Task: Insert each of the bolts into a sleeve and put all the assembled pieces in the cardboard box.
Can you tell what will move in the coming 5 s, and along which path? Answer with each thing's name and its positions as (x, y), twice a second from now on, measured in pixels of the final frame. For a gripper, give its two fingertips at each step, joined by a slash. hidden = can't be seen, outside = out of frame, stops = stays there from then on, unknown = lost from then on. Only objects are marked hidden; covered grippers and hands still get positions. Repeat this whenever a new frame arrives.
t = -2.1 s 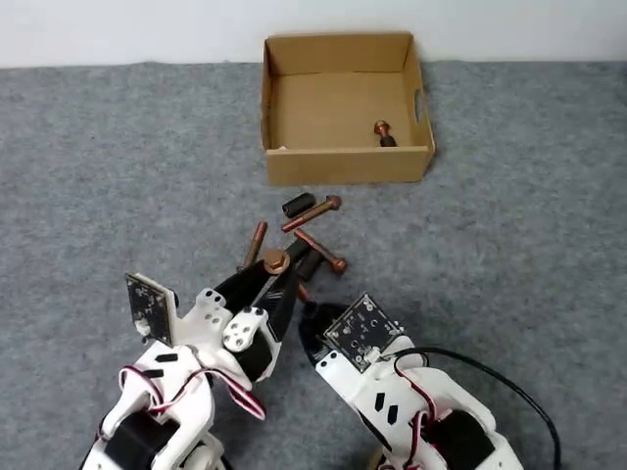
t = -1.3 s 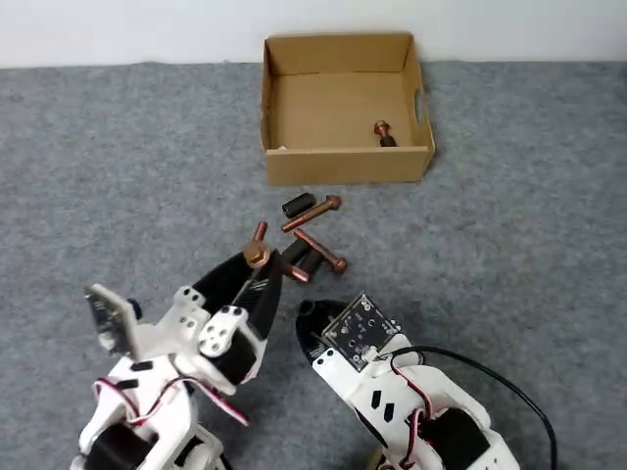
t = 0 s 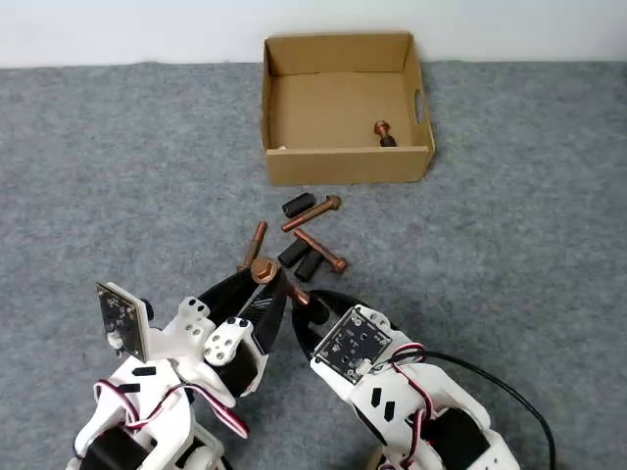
copper bolt: (284, 284) (280, 288) (280, 291) (287, 304) (303, 304) (325, 293) (375, 291) (403, 280) (382, 197) hidden hidden
black sleeve: (316, 311) (316, 310) (307, 313) (303, 315) (313, 307) (329, 296) (374, 295) (402, 283) (381, 199) hidden hidden
left gripper: (261, 268)/(283, 271) (256, 271)/(279, 274) (260, 273)/(282, 278) (269, 287)/(291, 292) (260, 289)/(279, 293) (241, 278)/(253, 282) (201, 280)/(211, 284) (183, 296)/(193, 300) stops
right gripper: (296, 307)/(315, 292) (296, 309)/(315, 293) (290, 316)/(307, 296) (287, 327)/(299, 296) (297, 320)/(312, 287) (312, 302)/(335, 277) (357, 293)/(385, 282) (384, 281)/(415, 278) (362, 199)/(394, 193) (351, 151)/(379, 145) (346, 127)/(371, 122)

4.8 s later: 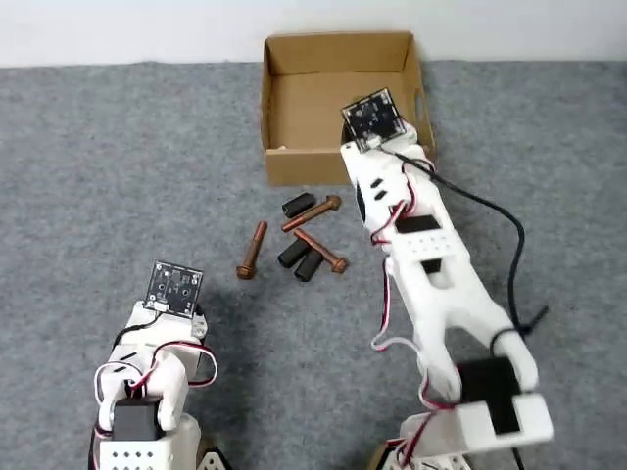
left gripper: (184, 300)/(194, 304) (184, 300)/(194, 304) (184, 300)/(194, 304) (182, 299)/(192, 303) (172, 297)/(182, 300) (169, 297)/(180, 300) (169, 297)/(180, 300) (169, 297)/(180, 300) (169, 297)/(180, 300) (174, 297)/(184, 300) (181, 293)/(191, 297)
right gripper: (347, 130)/(371, 124) (345, 123)/(369, 117) (348, 136)/(376, 129) (344, 157)/(375, 150) (309, 207)/(338, 204) (289, 239)/(320, 240) (289, 255)/(317, 258) (293, 267)/(317, 271) (298, 265)/(318, 268) (332, 254)/(353, 254) (389, 263)/(410, 267)

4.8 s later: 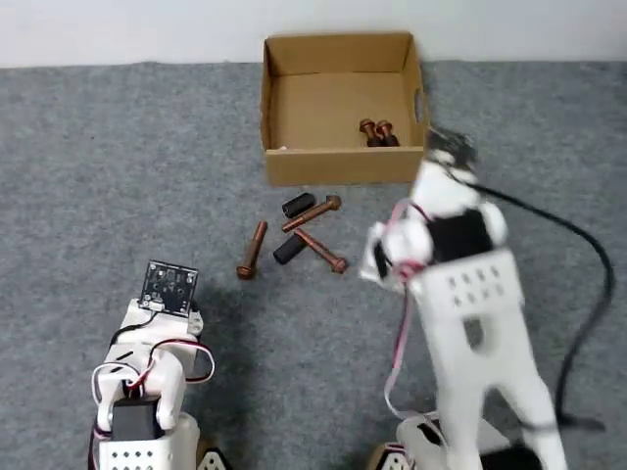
left gripper: (180, 297)/(190, 301) (183, 287)/(193, 293) (185, 277)/(197, 285) (188, 267)/(200, 277) (235, 250)/(241, 272) (271, 244)/(272, 269) (304, 240)/(299, 267) (323, 245)/(312, 268) (329, 251)/(322, 263) (325, 245)/(324, 257) (321, 239)/(326, 250)
right gripper: (380, 257)/(400, 258) (403, 274)/(425, 279) (426, 290)/(451, 300) (450, 307)/(476, 320) stops

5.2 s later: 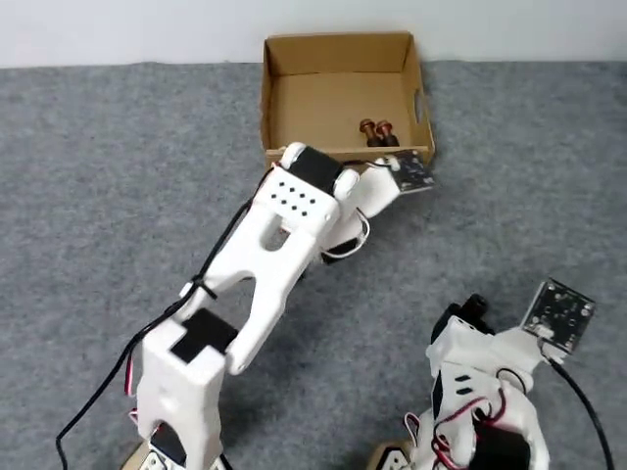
copper bolt: hidden hidden (292, 257) (279, 260) (267, 264) (299, 277) (312, 302) (327, 322) (359, 314) (388, 302) (390, 260)
black sleeve: (473, 308) (441, 307) (409, 306) (373, 311) (337, 315) (329, 316) (329, 321) (332, 326) (358, 315) (387, 304) (389, 263)
left gripper: (319, 237)/(326, 248) (298, 246)/(311, 256) (277, 256)/(295, 263) (264, 254)/(284, 258) (251, 252)/(274, 253) (283, 262)/(306, 265) (297, 290)/(320, 296) (299, 305)/(330, 331) (258, 289)/(279, 307) (210, 281)/(221, 284) (198, 286)/(207, 288)
right gripper: (454, 305)/(480, 319) (423, 308)/(450, 317) (392, 311)/(420, 314) (359, 318)/(385, 312) (326, 326)/(349, 310) (318, 325)/(340, 306) (318, 330)/(337, 308) (318, 333)/(341, 311) (340, 315)/(369, 302) (366, 301)/(398, 299) (368, 261)/(401, 262)

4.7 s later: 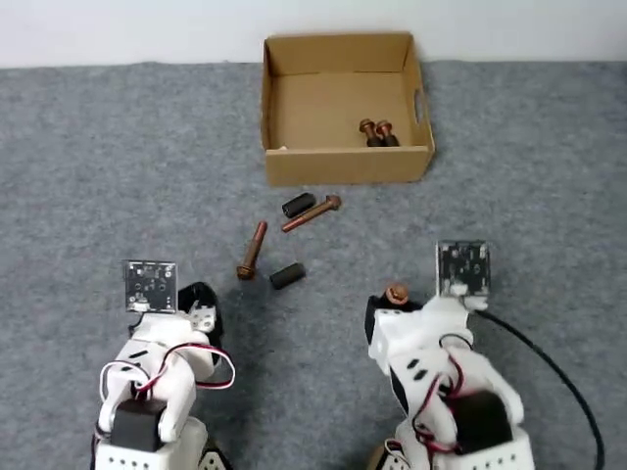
copper bolt: (396, 300) (387, 234) (377, 174) (365, 134) (351, 100) (338, 117) (324, 133) (307, 143) (296, 149) stops
black sleeve: (395, 303) (386, 237) (376, 178) (367, 148) hidden hidden hidden hidden hidden hidden hidden
left gripper: (196, 284)/(206, 286) (199, 287)/(208, 290) (200, 289)/(209, 292) (194, 286)/(203, 289) (192, 285)/(202, 288) (192, 285)/(202, 288) (192, 285)/(202, 288) (186, 283)/(196, 286) (179, 280)/(189, 284) (173, 279)/(183, 283) (167, 278)/(178, 282)
right gripper: (373, 300)/(407, 302) (365, 235)/(397, 236) (356, 175)/(387, 176) (346, 134)/(374, 136) (336, 101)/(364, 102) (333, 119)/(365, 118) (329, 138)/(367, 134) (300, 201)/(334, 202) (279, 249)/(307, 255) (278, 259)/(302, 268) (278, 270)/(297, 280)

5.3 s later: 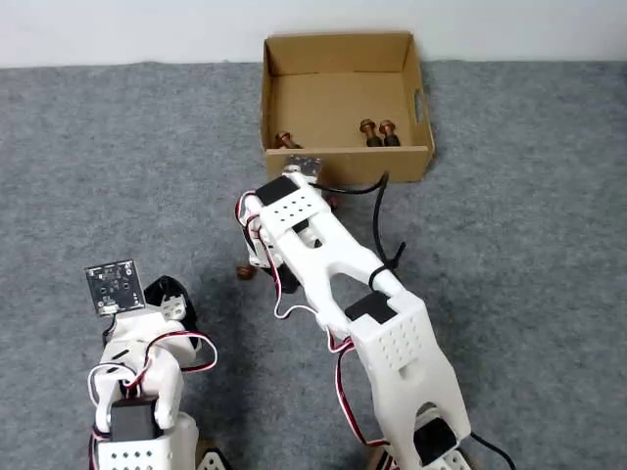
black sleeve: (288, 276) hidden hidden hidden (452, 306) (462, 311) stops
left gripper: (164, 277)/(174, 281) (168, 277)/(179, 280) (172, 277)/(182, 280) (176, 280)/(186, 283) (190, 282)/(199, 285) (209, 275)/(218, 278) (214, 240)/(228, 245) (227, 210)/(245, 219) (269, 202)/(287, 216) (298, 199)/(314, 215) (308, 203)/(319, 215)
right gripper: (277, 276)/(294, 287) (301, 257)/(317, 262) (355, 253)/(373, 257) (422, 278)/(444, 287) (436, 300)/(461, 312) (448, 304)/(471, 317) stops

